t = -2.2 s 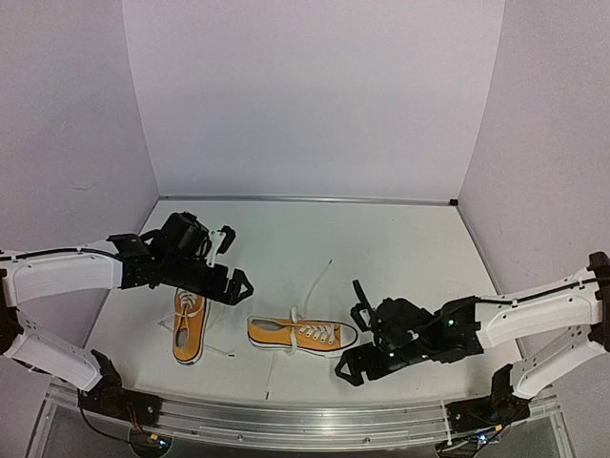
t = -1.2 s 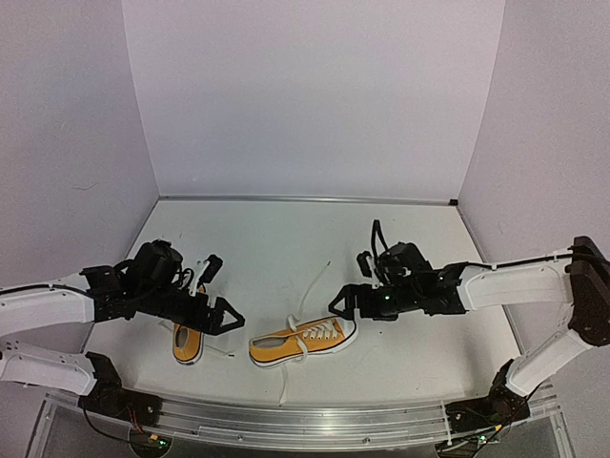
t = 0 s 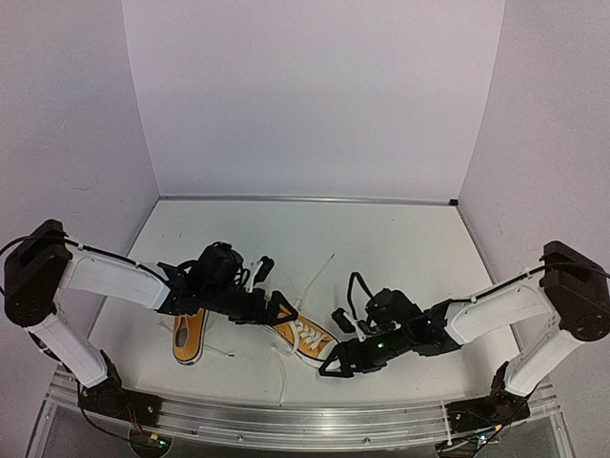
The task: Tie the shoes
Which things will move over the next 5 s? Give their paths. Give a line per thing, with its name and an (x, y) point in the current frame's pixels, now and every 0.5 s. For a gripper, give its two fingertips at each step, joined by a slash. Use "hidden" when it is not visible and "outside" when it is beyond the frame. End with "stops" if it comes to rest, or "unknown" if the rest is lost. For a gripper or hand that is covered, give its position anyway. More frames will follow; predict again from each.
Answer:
left gripper: (273, 324)/(297, 316) (277, 300)/(299, 290) (257, 297)/(281, 284) (243, 309)/(267, 295) (235, 329)/(255, 316) (239, 357)/(257, 345) (255, 388)/(273, 377) (270, 388)/(273, 387) (242, 359)/(245, 358) (263, 347)/(266, 346) (286, 339)/(289, 338)
right gripper: (347, 377)/(319, 373) (344, 350)/(316, 341) (337, 292)/(322, 281) (311, 279)/(308, 274) (308, 280)/(305, 278) (317, 281)/(314, 279) (332, 283)/(329, 281) (340, 289)/(337, 286) (331, 306)/(328, 303) (317, 324)/(314, 322) (327, 322)/(324, 319)

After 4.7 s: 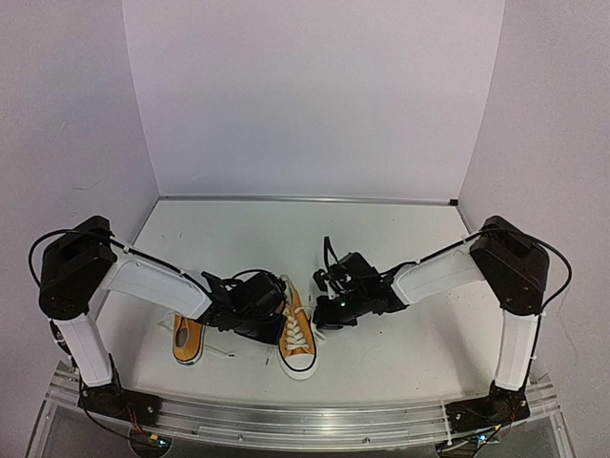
orange sneaker with white laces: (295, 329) (311, 322) stops
left gripper: (275, 344)/(278, 343) (296, 334)/(299, 333) (264, 301)/(267, 299) (241, 301)/(245, 298) (235, 318)/(240, 315) (233, 332)/(237, 330) (227, 339)/(232, 337) (230, 321)/(234, 318) (228, 315)/(230, 312) (227, 322)/(230, 319) (238, 321)/(241, 318)
right gripper: (316, 325)/(314, 323) (336, 319)/(333, 317) (389, 282)/(386, 279) (421, 282)/(418, 279) (418, 299)/(416, 296) (413, 296)/(411, 293) (413, 297)/(410, 294) (364, 249)/(361, 246) (278, 243)/(275, 240) (259, 284)/(244, 279) (300, 277)/(282, 270)

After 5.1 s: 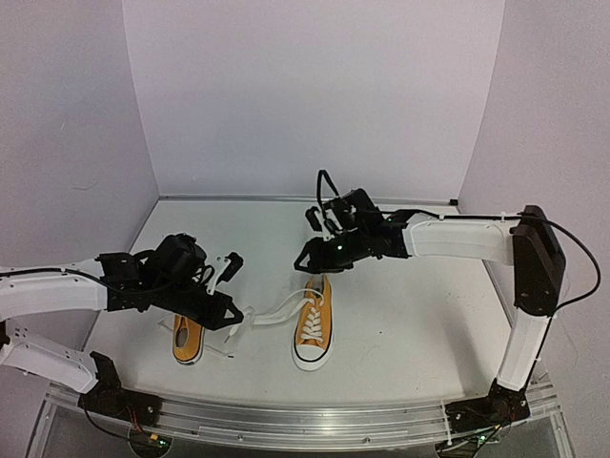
left gripper: (241, 321)/(244, 318) (259, 297)/(261, 294) (278, 262)/(280, 259) (291, 263)/(293, 260) (302, 269)/(305, 266) (308, 284)/(310, 282) (308, 293)/(310, 291) (312, 295)/(314, 293) (314, 297)/(315, 294) (312, 298)/(315, 294) (304, 297)/(313, 286)
right gripper: (312, 273)/(294, 266) (314, 296)/(303, 291) (314, 295)/(309, 290) (315, 296)/(310, 291) (315, 297)/(311, 293) (315, 297)/(312, 293) (317, 299)/(313, 295) (321, 309)/(317, 305) (320, 321)/(314, 316) (312, 319)/(305, 315) (314, 315)/(311, 312)

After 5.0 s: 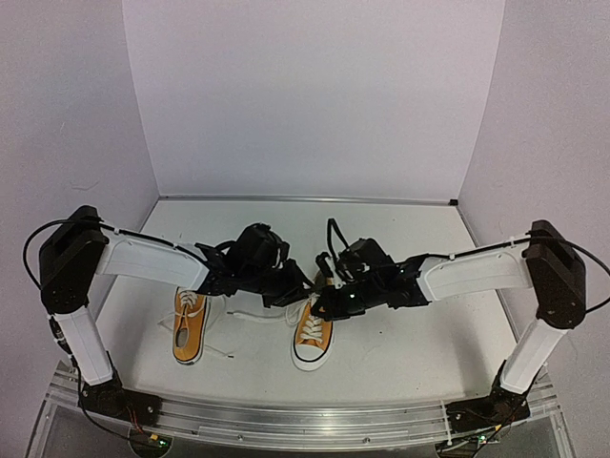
left gripper: (307, 298)/(315, 286) (262, 288)/(273, 279) (235, 332)/(249, 327) (241, 329)/(256, 328) (240, 319)/(243, 318) (224, 288)/(227, 286) (213, 283)/(216, 282) (205, 291)/(209, 289) (205, 297)/(209, 295) (209, 301)/(212, 299) (204, 299)/(208, 297)
right gripper: (313, 315)/(310, 312) (331, 317)/(329, 314) (335, 323)/(334, 320) (335, 323)/(334, 320) (345, 316)/(343, 313) (410, 311)/(408, 308) (439, 335)/(437, 331) (448, 334)/(445, 331) (428, 332)/(425, 329) (399, 325)/(396, 323) (413, 315)/(410, 312)

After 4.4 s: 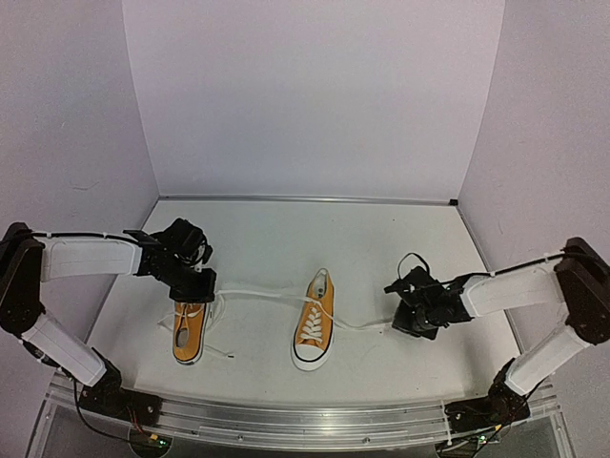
left gripper: (210, 302)/(213, 300) (205, 299)/(209, 298) (201, 297)/(205, 296) (196, 295)/(200, 293) (201, 298)/(205, 296) (197, 288)/(209, 285) (202, 283)/(224, 273) (231, 309)/(257, 296) (239, 314)/(274, 307) (245, 313)/(281, 307) (264, 307)/(289, 303)
right gripper: (395, 328)/(392, 325) (409, 318)/(406, 315) (424, 307)/(421, 304) (438, 300)/(435, 298) (437, 309)/(435, 306) (432, 304)/(426, 296) (428, 288)/(415, 276) (417, 281)/(396, 269) (415, 285)/(391, 272) (414, 288)/(390, 276) (405, 287)/(380, 276)

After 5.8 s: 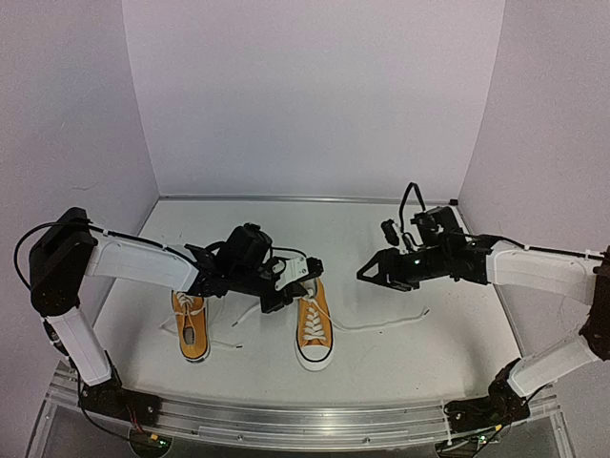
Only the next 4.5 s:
left gripper: (305, 294)/(308, 291) (306, 293)/(309, 290) (306, 293)/(309, 290) (306, 297)/(307, 290) (307, 302)/(304, 290) (314, 305)/(311, 294) (314, 302)/(312, 295) (314, 300)/(313, 294) stops
right gripper: (382, 284)/(356, 276) (327, 297)/(314, 291) (315, 296)/(308, 291) (314, 293)/(311, 289) (317, 290)/(315, 287) (318, 289)/(317, 286) (319, 289)/(317, 286) (352, 291)/(346, 285) (384, 294)/(375, 284) (428, 320)/(404, 308)

